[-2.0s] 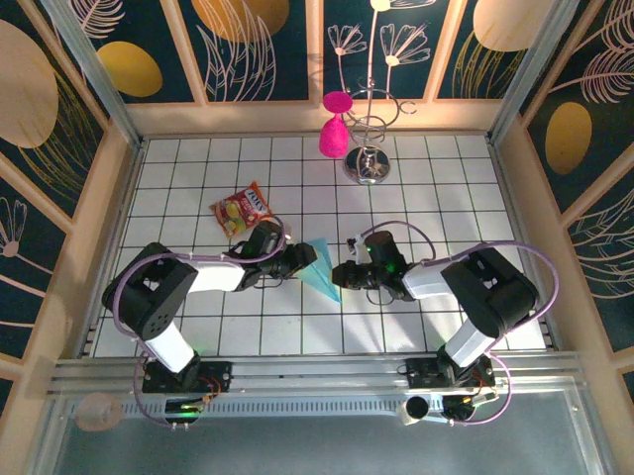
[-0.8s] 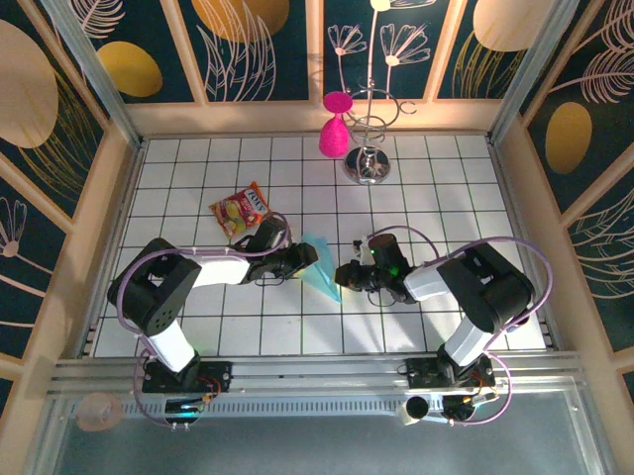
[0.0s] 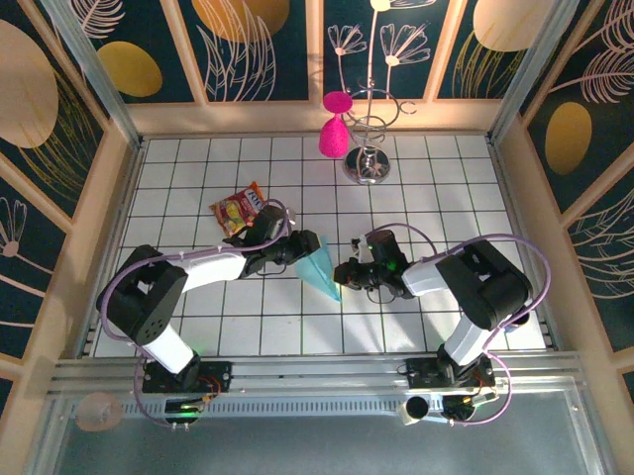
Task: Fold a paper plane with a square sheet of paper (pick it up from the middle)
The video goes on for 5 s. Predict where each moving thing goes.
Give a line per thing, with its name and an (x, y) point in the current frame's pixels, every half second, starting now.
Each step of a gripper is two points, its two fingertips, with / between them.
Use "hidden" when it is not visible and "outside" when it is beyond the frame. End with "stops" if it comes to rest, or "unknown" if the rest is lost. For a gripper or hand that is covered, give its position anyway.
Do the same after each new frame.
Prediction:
robot's left gripper: (308, 249)/(318, 244) (317, 256)/(322, 253) (318, 263)/(323, 261) stops
robot's right gripper: (332, 277)/(332, 277) (332, 277)/(332, 277) (332, 277)/(332, 277) (332, 276)/(333, 277) (335, 266)/(341, 267) (326, 278)/(328, 278) (329, 282)/(331, 282) (330, 288)/(332, 288) (333, 294)/(335, 294) (340, 303)/(341, 303) (332, 281)/(332, 281)

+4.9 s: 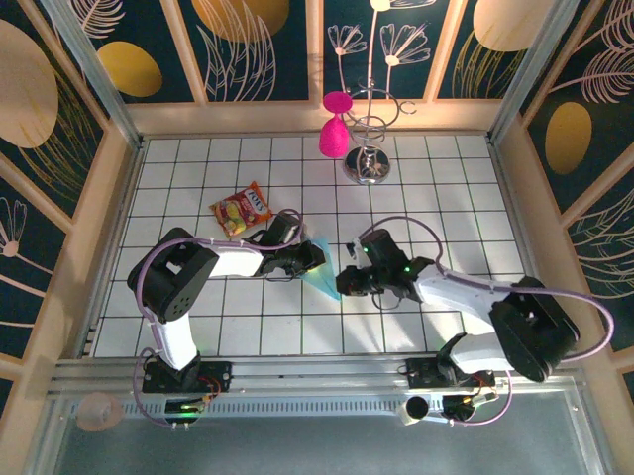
robot's left gripper: (318, 264)/(322, 261) (317, 264)/(322, 261) (317, 259)/(320, 258) (324, 268)/(325, 267) (323, 272)/(325, 271) (312, 255)/(315, 254) (297, 232)/(300, 232) (300, 226)/(303, 225) (311, 250)/(313, 249) stops
robot's right gripper: (336, 286)/(336, 286) (330, 285)/(330, 285) (330, 285)/(331, 285) (330, 285)/(330, 285) (331, 286)/(331, 286) (330, 286)/(331, 286) (330, 284)/(330, 284) (330, 283)/(330, 283) (331, 284)/(331, 284) (321, 268)/(321, 268) (324, 276)/(324, 276)

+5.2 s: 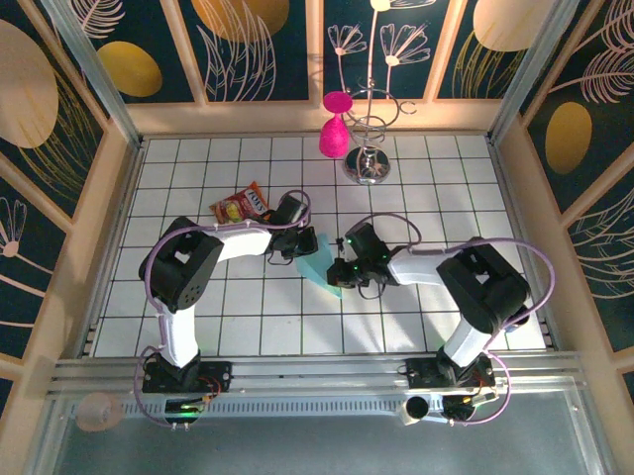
light blue folded paper: (317, 261) (317, 260) (317, 259) (315, 255) (314, 245) (312, 235) (311, 229) (311, 225) (311, 221) (308, 215) (293, 205)
robot's left gripper: (310, 248)/(312, 248) (310, 247)/(312, 247) (307, 230)/(314, 227) (287, 251)/(298, 243) (291, 247)/(302, 239) (298, 236)/(308, 229) (310, 230)/(316, 225) (312, 231)/(318, 227) (316, 228)/(318, 227) (313, 227)/(313, 227) (293, 210)/(294, 210)
robot's right gripper: (328, 280)/(328, 280) (344, 301)/(345, 301) (338, 256)/(345, 257) (327, 248)/(332, 249) (326, 248)/(326, 248) (326, 219)/(326, 219) (322, 213)/(322, 213) (322, 212)/(322, 212) (325, 210)/(325, 210) (337, 206)/(342, 211) (368, 206)/(381, 212)

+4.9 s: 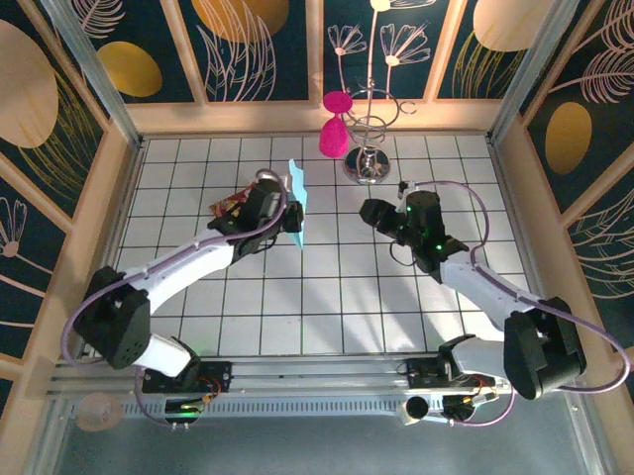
light blue folded paper: (297, 201) (277, 219) (290, 244) (295, 242) (300, 240) (304, 238) (308, 240) (318, 249) stops
robot's left gripper: (297, 210)/(298, 210) (283, 232)/(284, 233) (289, 243)/(293, 245) (306, 248)/(319, 252) (317, 250)/(337, 250) (285, 251)/(305, 245) (289, 251)/(307, 244) (307, 260)/(318, 254) (307, 250)/(319, 244) (303, 256)/(315, 250) (303, 256)/(314, 250)
robot's right gripper: (362, 205)/(374, 211) (390, 209)/(403, 217) (394, 212)/(406, 221) (394, 214)/(407, 223) (386, 227)/(402, 239) (372, 223)/(388, 234) (362, 225)/(377, 236) (343, 237)/(356, 249) (337, 245)/(349, 257) (334, 251)/(345, 263) (328, 257)/(336, 266)

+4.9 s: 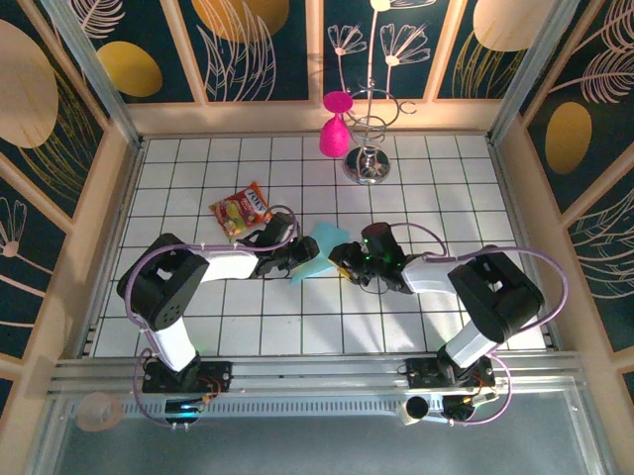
light blue folded paper: (322, 251) (322, 251) (322, 251) (320, 252) (335, 246) (348, 240) (348, 243) (348, 243) (349, 247) (350, 254) (349, 257)
robot's left gripper: (303, 256)/(315, 250) (304, 256)/(314, 250) (303, 256)/(314, 251) (302, 256)/(313, 250) (309, 241)/(326, 242) (324, 245)/(340, 256) (332, 256)/(344, 269) (336, 259)/(343, 266) (337, 264)/(339, 266) (342, 272)/(342, 272) (344, 272)/(344, 272)
robot's right gripper: (329, 258)/(338, 267) (328, 257)/(336, 266) (327, 256)/(332, 262) (329, 256)/(329, 257) (344, 245)/(344, 245) (357, 247)/(357, 247) (356, 246)/(356, 246) (355, 247)/(355, 247) (353, 243)/(359, 255) (370, 227)/(383, 241) (365, 240)/(379, 250)

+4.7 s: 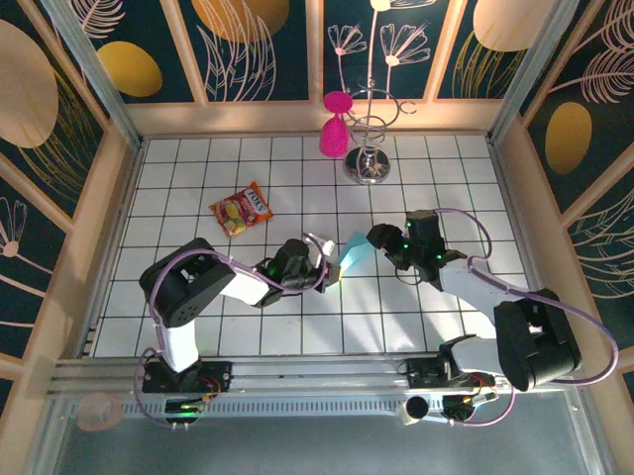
robot's left gripper: (341, 270)/(341, 270) (344, 270)/(344, 270) (344, 270)/(344, 270) (342, 270)/(342, 270) (338, 272)/(340, 270) (327, 272)/(334, 270) stops
robot's right gripper: (370, 235)/(383, 248) (362, 244)/(376, 253) (357, 253)/(371, 262) (351, 254)/(364, 261) (350, 254)/(363, 261) (350, 255)/(364, 262) (350, 255)/(364, 263) (350, 255)/(364, 263) (351, 256)/(364, 263) stops

